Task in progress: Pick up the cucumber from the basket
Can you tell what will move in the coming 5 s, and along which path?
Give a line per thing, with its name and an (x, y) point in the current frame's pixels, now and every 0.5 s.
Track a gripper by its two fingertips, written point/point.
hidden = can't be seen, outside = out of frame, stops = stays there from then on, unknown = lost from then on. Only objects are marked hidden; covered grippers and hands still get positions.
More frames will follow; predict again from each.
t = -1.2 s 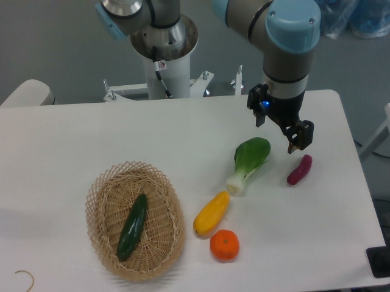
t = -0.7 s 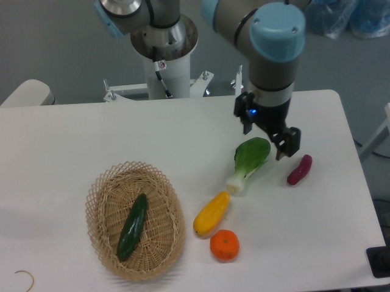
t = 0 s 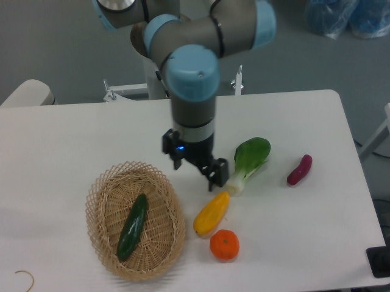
dark green cucumber: (133, 227) (133, 227) (133, 227) (133, 227) (133, 227) (133, 228) (136, 229) (142, 231) (199, 214) (243, 188) (280, 162)
gripper: (210, 189)/(178, 169) (176, 194)/(143, 179) (154, 216)/(121, 205) (149, 226)/(118, 216) (152, 229)/(121, 219) (146, 229)/(125, 222) (140, 229)/(131, 226) (143, 232)/(134, 228) (204, 214)/(193, 210) (268, 181)/(256, 175) (288, 161)/(279, 156)

